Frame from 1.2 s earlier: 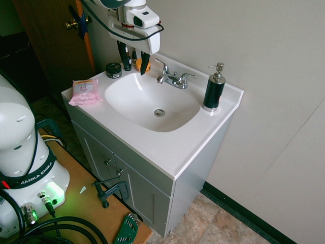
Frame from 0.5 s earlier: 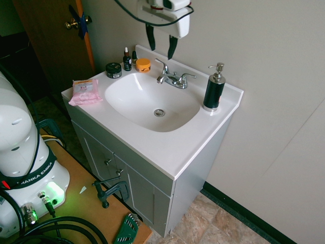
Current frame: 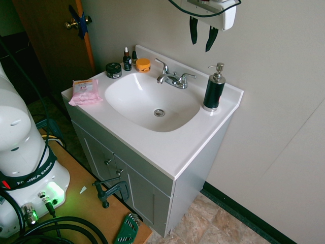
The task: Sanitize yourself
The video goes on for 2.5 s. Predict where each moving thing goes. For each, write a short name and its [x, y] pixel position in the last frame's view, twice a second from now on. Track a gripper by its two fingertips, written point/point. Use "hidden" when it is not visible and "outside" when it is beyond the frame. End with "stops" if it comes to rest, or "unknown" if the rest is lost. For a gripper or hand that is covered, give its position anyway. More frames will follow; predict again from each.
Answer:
gripper: [210, 49]/[196, 41] [221, 57]/[212, 51] [221, 57]/[220, 56] [222, 61]/[222, 61] [221, 66]/[221, 66] [220, 58]/[220, 58]

